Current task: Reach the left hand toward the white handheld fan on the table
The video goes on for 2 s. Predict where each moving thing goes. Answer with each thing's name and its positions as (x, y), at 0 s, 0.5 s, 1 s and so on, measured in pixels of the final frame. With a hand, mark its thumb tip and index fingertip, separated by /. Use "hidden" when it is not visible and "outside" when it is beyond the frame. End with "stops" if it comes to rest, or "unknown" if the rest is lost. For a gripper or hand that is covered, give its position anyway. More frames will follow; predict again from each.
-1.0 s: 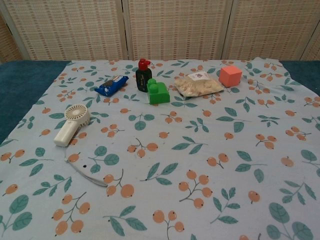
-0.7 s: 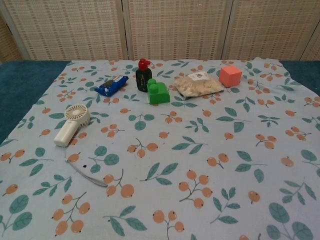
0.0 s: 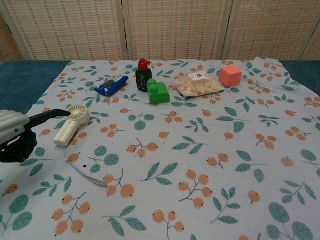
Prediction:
left robot hand: (4, 158)/(70, 114) (13, 155)/(74, 117) (8, 156)/(69, 119) (9, 158)/(70, 121) (10, 160)/(70, 122)

